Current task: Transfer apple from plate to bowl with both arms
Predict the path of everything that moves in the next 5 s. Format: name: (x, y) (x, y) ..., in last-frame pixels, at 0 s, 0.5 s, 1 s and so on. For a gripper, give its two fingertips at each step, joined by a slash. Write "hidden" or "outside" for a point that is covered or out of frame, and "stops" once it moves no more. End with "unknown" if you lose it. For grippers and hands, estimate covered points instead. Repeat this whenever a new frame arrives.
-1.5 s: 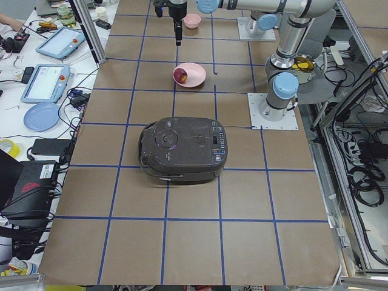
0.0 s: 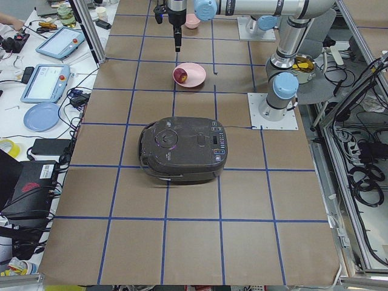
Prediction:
red apple: (180, 75) (180, 75) (180, 75) (180, 75) (180, 75) (180, 75) (180, 76) (179, 73) (178, 67) (177, 61) (177, 57)
small pink bowl: (192, 21) hidden hidden hidden (192, 21) (192, 21) (192, 21) (191, 20) (187, 20) (184, 19) hidden
left gripper: (178, 52)/(178, 47) (176, 58)/(177, 53) (174, 64)/(176, 59) (175, 69)/(177, 64) (178, 74)/(180, 68) (180, 77)/(181, 71) (181, 79)/(182, 73) (181, 78)/(182, 72) (179, 71)/(180, 66) (177, 66)/(178, 61) (175, 63)/(177, 57)
right gripper: outside outside outside outside outside outside outside (190, 19)/(190, 17) (186, 18)/(186, 16) (183, 18)/(183, 16) (184, 24)/(184, 22)

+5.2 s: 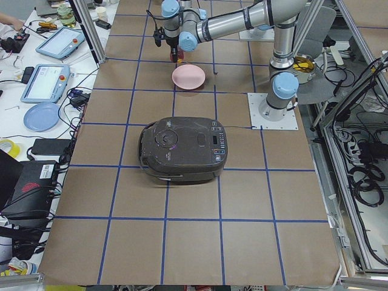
red apple: (176, 56) (178, 48) (179, 40) (181, 38) (183, 36) (185, 36) (186, 40) stops
left gripper: (175, 62)/(176, 56) (176, 54)/(176, 48) (177, 46)/(177, 41) (180, 44)/(180, 39) (182, 42)/(183, 37) (185, 41)/(185, 36) (185, 44)/(186, 40) (183, 44)/(183, 39) (179, 41)/(179, 36) stops
right gripper: (184, 27)/(184, 25) (185, 33)/(185, 31) (186, 39)/(186, 37) (186, 34)/(186, 32) (185, 29)/(185, 26) (185, 25)/(185, 22) outside outside outside outside outside

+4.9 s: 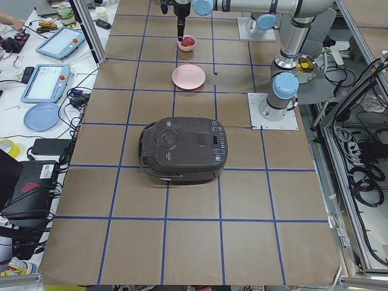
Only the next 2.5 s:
left gripper: (180, 41)/(181, 36) (183, 37)/(184, 33) (185, 33)/(186, 29) (184, 34)/(185, 30) (183, 34)/(184, 30) (180, 34)/(181, 30)

